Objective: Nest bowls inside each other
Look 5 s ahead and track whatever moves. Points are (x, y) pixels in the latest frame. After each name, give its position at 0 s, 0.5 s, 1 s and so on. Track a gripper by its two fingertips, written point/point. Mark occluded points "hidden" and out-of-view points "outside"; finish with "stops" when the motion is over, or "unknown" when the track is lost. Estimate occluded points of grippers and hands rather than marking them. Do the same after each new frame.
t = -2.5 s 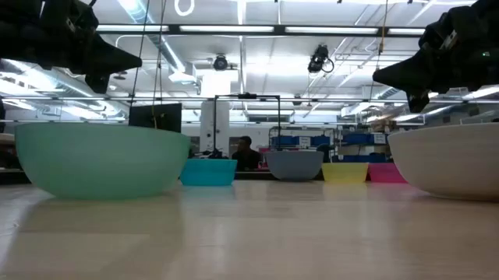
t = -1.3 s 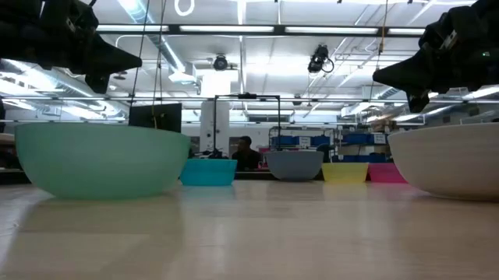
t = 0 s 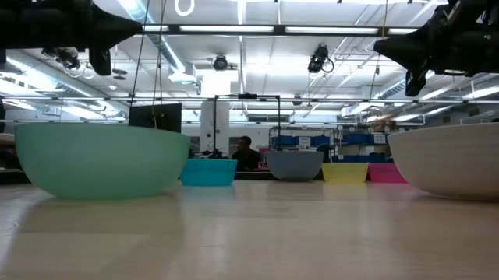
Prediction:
green translucent bowl: (102, 160) (102, 160) (102, 160) (102, 160) (102, 160) (102, 160) (102, 158) (102, 152) (105, 150) (117, 160) (119, 160)
robot's left gripper: (142, 27)/(142, 26) (133, 37)/(133, 37) (74, 77)/(73, 76) (14, 95)/(14, 94) (33, 112)/(33, 111) (50, 127)/(52, 119) (33, 118)/(39, 105) (42, 132)/(50, 120) (42, 141)/(52, 130) (39, 143)/(49, 132) (57, 146)/(67, 135)

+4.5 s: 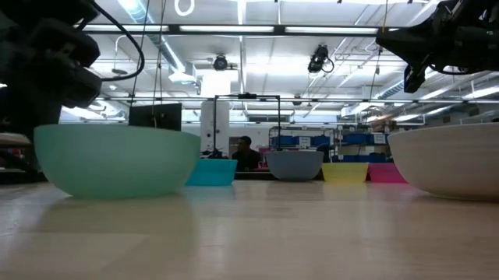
green translucent bowl: (117, 160) (119, 160) (143, 160) (173, 142) (202, 123) (232, 105) (238, 147) (241, 163) stops
robot's left gripper: (39, 143)/(49, 132) (57, 146)/(67, 135) (91, 151)/(97, 145) (140, 149)/(142, 147) (173, 153)/(174, 151) (199, 139)/(200, 137) (197, 140)/(200, 136) (203, 133)/(207, 126) (232, 86)/(235, 79) (241, 61)/(244, 55) (239, 64)/(241, 57)
robot's right gripper: (376, 39)/(376, 40) (376, 39)/(376, 40) (376, 39)/(376, 40) (376, 39)/(376, 39) (376, 38)/(376, 39) (376, 38)/(376, 39) (376, 38)/(376, 38) (378, 42)/(377, 43) (387, 33)/(386, 34) (375, 32)/(374, 35) (417, 54)/(413, 62)

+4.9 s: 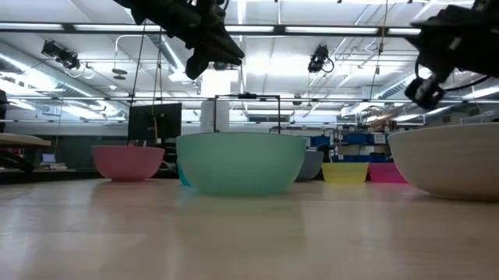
robot's left gripper: (241, 62)/(243, 56) (236, 67)/(238, 61) (233, 70)/(236, 64) (233, 71)/(235, 65) (235, 69)/(237, 63) (235, 69)/(237, 63) (235, 68)/(237, 63) stops
robot's right gripper: (410, 34)/(406, 42) (416, 61)/(414, 66) (460, 88)/(459, 106) outside outside outside outside outside outside outside outside

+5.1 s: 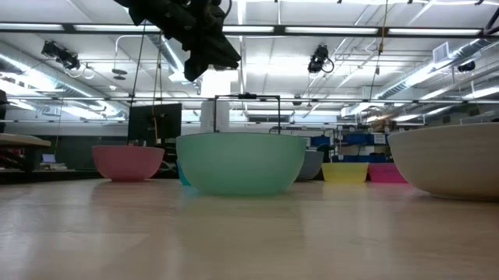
small beige bowl: hidden hidden hidden (463, 37) (356, 40) (296, 55) (236, 69) (241, 97) (244, 125) (238, 144) (235, 149)
robot's left gripper: (237, 65)/(239, 59) (237, 64)/(239, 58) (236, 66)/(237, 60) (231, 71)/(232, 66) (212, 61)/(214, 56) (203, 52)/(205, 47) (193, 42)/(194, 37) (177, 34)/(178, 29) (174, 35)/(175, 30) (168, 34)/(169, 29) (166, 38)/(167, 33)
robot's right gripper: outside outside outside (454, 52)/(454, 52) (344, 67)/(344, 67) (302, 72)/(302, 72) (258, 85)/(258, 85) (267, 100)/(267, 100) (262, 122)/(262, 122) (254, 131)/(255, 133) (243, 101)/(253, 115)

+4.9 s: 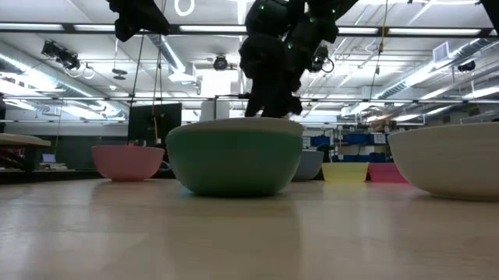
light pink ribbed bowl: (128, 163) (128, 163) (128, 163) (128, 163) (128, 163) (128, 163) (128, 163) (134, 148) (169, 101) (199, 73) (222, 96)
robot's left gripper: (168, 34)/(169, 29) (144, 64)/(145, 62) (124, 103)/(126, 103) (119, 133)/(120, 135) (120, 143)/(121, 144) (125, 150)/(126, 151) (129, 164)/(130, 164) (133, 151)/(133, 151) (173, 93)/(173, 93) (197, 43)/(197, 43) (223, 76)/(223, 76)
robot's right gripper: (247, 115)/(256, 127) (245, 60)/(252, 69) (256, 11)/(262, 21) outside outside outside outside outside outside outside outside

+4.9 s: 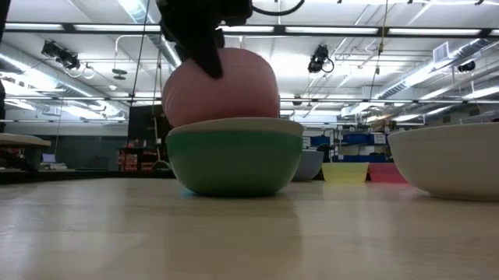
light pink ribbed bowl: (221, 93) (225, 108) (227, 112) stops
robot's left gripper: (218, 75)/(218, 75) (241, 76)/(238, 56) (215, 37)/(213, 14) outside outside outside stops
robot's right gripper: outside outside (305, 30)/(309, 36) (303, 100)/(306, 104) (309, 130)/(312, 135) (300, 155)/(304, 158) (298, 154)/(302, 155) (303, 155)/(305, 155) (303, 155)/(303, 155) (299, 155)/(300, 155) (304, 156)/(304, 156)

